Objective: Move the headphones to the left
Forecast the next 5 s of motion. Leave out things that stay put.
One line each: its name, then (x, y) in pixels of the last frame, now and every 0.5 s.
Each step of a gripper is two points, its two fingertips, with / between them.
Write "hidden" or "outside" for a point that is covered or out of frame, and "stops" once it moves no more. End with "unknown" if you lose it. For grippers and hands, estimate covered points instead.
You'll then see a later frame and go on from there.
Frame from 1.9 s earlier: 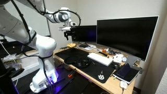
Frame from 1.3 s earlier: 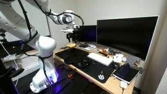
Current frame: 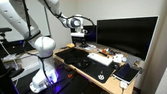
gripper: (83, 48)/(76, 47) (83, 48)/(76, 47) (86, 50)/(78, 49) (90, 51)/(83, 51) (92, 54)/(86, 54) (91, 57)/(87, 57) (92, 58)/(88, 57) (92, 59)/(88, 59) stops

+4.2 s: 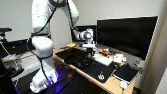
gripper: (92, 59)/(88, 59) (92, 59)/(88, 59) (91, 59)/(88, 59) (91, 60)/(89, 60) (91, 60)/(89, 60) (90, 60)/(89, 60) (89, 56)/(88, 57) (89, 53)/(88, 53) (89, 52)/(88, 52) (89, 54)/(88, 54) (88, 57)/(88, 57)

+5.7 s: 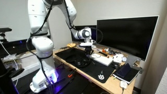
black headphones: (82, 62) (82, 62) (82, 62) (82, 62) (82, 62) (82, 62) (82, 61) (82, 61) (82, 60) (82, 58) (80, 54)
gripper: (89, 58)/(89, 58) (90, 58)/(89, 58) (91, 59)/(89, 59) (91, 59)/(89, 59) (91, 60)/(88, 60) (91, 60)/(89, 60) (91, 60)/(89, 60) (90, 60)/(89, 60) (89, 57)/(88, 57) (88, 53)/(87, 53) (86, 50)/(85, 50)

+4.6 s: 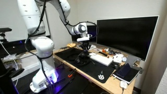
black headphones: (81, 57) (80, 53) (79, 48) (78, 44) (78, 43) (78, 45) (79, 47) (79, 48) (80, 48) (80, 49) (80, 50)
gripper: (88, 53)/(87, 53) (86, 49)/(85, 49) (85, 43)/(84, 44) (83, 40)/(82, 40) (84, 40)/(83, 40) (85, 43)/(84, 43) (85, 46)/(84, 46) (85, 47)/(84, 47) (85, 48)/(85, 48) (85, 50)/(85, 49) (85, 50)/(85, 50)

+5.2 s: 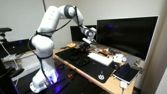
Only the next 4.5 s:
gripper: (85, 50)/(84, 50) (85, 51)/(85, 51) (85, 51)/(84, 51) (85, 51)/(84, 51) (85, 51)/(84, 50) (87, 50)/(84, 48) (88, 50)/(83, 48) (88, 52)/(83, 50) stops

